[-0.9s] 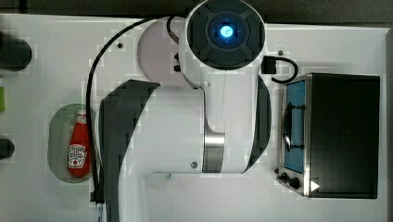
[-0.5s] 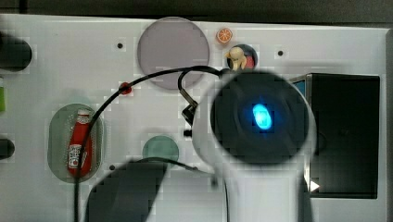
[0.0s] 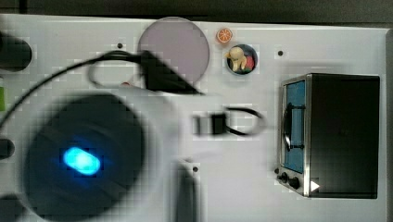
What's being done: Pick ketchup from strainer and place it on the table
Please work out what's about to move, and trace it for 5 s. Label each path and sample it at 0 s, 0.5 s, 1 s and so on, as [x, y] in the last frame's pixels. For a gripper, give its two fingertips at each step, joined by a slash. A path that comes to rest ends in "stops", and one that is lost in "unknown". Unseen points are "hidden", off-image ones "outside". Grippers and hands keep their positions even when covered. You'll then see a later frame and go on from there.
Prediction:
red ketchup bottle: hidden hidden [80, 145] [80, 145] [80, 145] [81, 144] [81, 141] [76, 140] [66, 141] [83, 116] [129, 85]
gripper: [184, 136]/[145, 106] [106, 144]/[70, 132] [60, 163]/[24, 160] [64, 159]/[31, 160] [88, 167]/[60, 167] [93, 164]/[66, 163] [86, 157]/[68, 156] [85, 158]/[65, 157] [66, 165]/[43, 160] [79, 142]/[54, 137] [143, 107]/[120, 98]

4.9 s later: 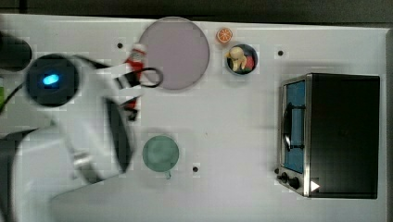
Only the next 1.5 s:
gripper: [124, 114]/[100, 106] [200, 99]/[179, 88] [228, 125]/[209, 113] [223, 133]/[205, 122]

